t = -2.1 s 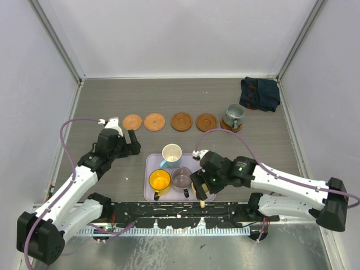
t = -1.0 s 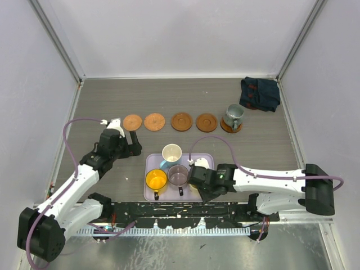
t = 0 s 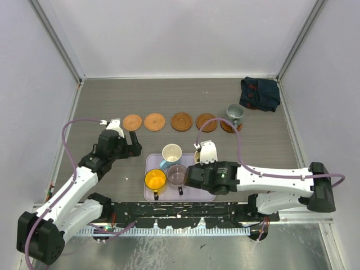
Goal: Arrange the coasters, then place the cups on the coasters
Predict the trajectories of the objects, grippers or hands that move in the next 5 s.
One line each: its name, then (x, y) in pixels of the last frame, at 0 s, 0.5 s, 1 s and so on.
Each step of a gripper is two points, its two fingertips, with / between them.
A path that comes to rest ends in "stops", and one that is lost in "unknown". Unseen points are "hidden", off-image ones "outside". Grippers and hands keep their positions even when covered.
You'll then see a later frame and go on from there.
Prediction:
cream mug: (204, 162) (208, 123) (211, 109) (210, 111) (209, 114) stops
robot's left gripper: (122, 149)/(141, 146) (124, 148)/(142, 145) (126, 148)/(144, 145) (126, 146)/(144, 144) (126, 146)/(144, 144) (126, 146)/(144, 144) (126, 146)/(144, 144) (126, 146)/(144, 144) (126, 147)/(144, 144) (127, 147)/(145, 144) (129, 141)/(147, 140)
robot's right gripper: (206, 174)/(209, 173) (214, 137)/(218, 137) (211, 119)/(214, 118) (210, 121)/(212, 121) (209, 126)/(212, 126) (209, 129)/(212, 128) (209, 129)/(212, 129) (205, 127)/(212, 127) (205, 126)/(214, 125) (210, 121)/(220, 121) (222, 110)/(244, 114)

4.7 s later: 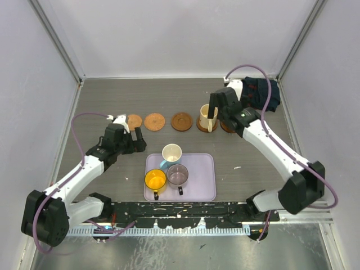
light blue mug: (171, 156) (171, 156) (171, 156) (171, 156) (171, 156) (171, 156) (173, 155) (173, 152) (173, 141) (176, 122) (183, 111)
robot's left gripper: (128, 146)/(145, 144) (132, 142)/(149, 141) (141, 145)/(155, 149) (154, 155)/(156, 156) (157, 159)/(164, 163) (159, 157)/(165, 161) (161, 160)/(165, 163) (167, 160)/(168, 161) (164, 144)/(165, 145) (170, 131)/(171, 131) (180, 115)/(181, 115)
robot's right gripper: (215, 112)/(235, 114) (222, 119)/(242, 122) (220, 117)/(240, 121) (219, 119)/(237, 122) (218, 120)/(236, 124) (218, 121)/(236, 125) (217, 122)/(234, 126) (216, 123)/(233, 127) (216, 128)/(232, 131) (216, 144)/(230, 146) (215, 149)/(230, 150)

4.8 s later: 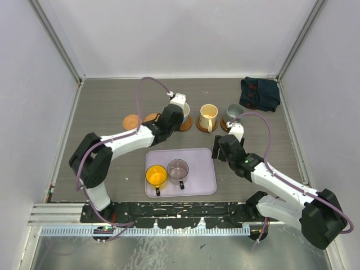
robot's left gripper: (177, 120)/(178, 120) (180, 114)/(181, 115) (179, 117)/(180, 117) (178, 121)/(179, 121) (179, 122)/(180, 122) (178, 120)/(185, 121) (178, 120)/(185, 121) (179, 122)/(186, 123) (179, 123)/(187, 124) (179, 124)/(188, 125) (168, 121)/(185, 124)

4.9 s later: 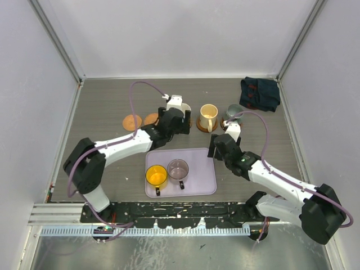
yellow glass mug: (156, 177) (156, 177) (156, 177) (157, 177) (157, 176) (157, 174) (156, 172) (154, 160) (148, 135) (154, 117) (156, 115)
robot's left gripper: (171, 121)/(188, 124) (150, 130)/(167, 134) (136, 162)/(153, 166) (144, 183)/(160, 190) (148, 183)/(160, 187) (145, 181)/(153, 184) (150, 183)/(151, 184) (150, 172)/(151, 173) (143, 146)/(145, 146) (151, 127)/(153, 127) (153, 124)/(155, 124)
robot's right gripper: (211, 148)/(226, 150) (211, 140)/(228, 142) (213, 137)/(230, 139) (212, 136)/(230, 139) (212, 136)/(230, 139) (211, 137)/(228, 139) (210, 137)/(227, 140) (210, 140)/(226, 142) (212, 140)/(228, 143) (217, 138)/(234, 141) (218, 137)/(236, 141)

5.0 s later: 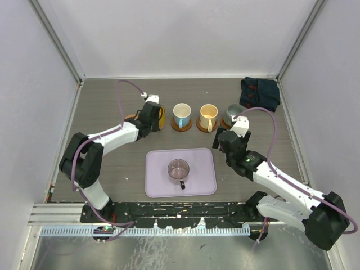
robot's left gripper: (153, 124)/(155, 124) (152, 123)/(154, 123) (151, 125)/(152, 125) (150, 124)/(152, 124) (151, 124)/(153, 124) (151, 126)/(153, 126) (149, 125)/(156, 125) (148, 125)/(157, 124) (142, 122)/(155, 121) (152, 144)/(165, 148) (159, 167)/(173, 175)
robot's right gripper: (218, 137)/(236, 141) (218, 138)/(235, 141) (217, 138)/(234, 141) (216, 138)/(234, 141) (216, 139)/(233, 142) (215, 139)/(232, 142) (215, 139)/(232, 142) (214, 139)/(231, 142) (214, 140)/(231, 142) (217, 150)/(226, 150) (213, 162)/(220, 161)

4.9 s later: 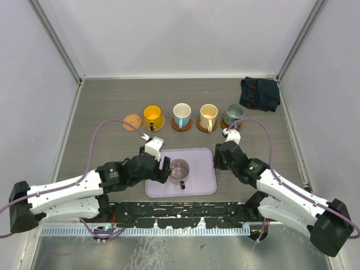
smoky purple glass mug: (178, 172) (178, 172) (180, 171) (180, 170) (179, 168) (178, 168) (178, 167) (178, 167) (178, 166) (177, 164) (164, 150)
robot's left gripper: (156, 164)/(171, 171) (164, 177)/(180, 188) (172, 176)/(190, 187) (173, 178)/(186, 184) (166, 180)/(174, 183) (166, 179)/(177, 183) (170, 178)/(181, 183) (168, 176)/(176, 179) (171, 177)/(175, 179) (172, 176)/(175, 178) (161, 162)/(164, 163)
robot's right gripper: (214, 160)/(221, 159) (211, 164)/(222, 164) (212, 165)/(223, 165) (212, 164)/(223, 164) (212, 164)/(223, 164) (211, 163)/(222, 164) (211, 163)/(222, 163) (210, 162)/(221, 163) stops

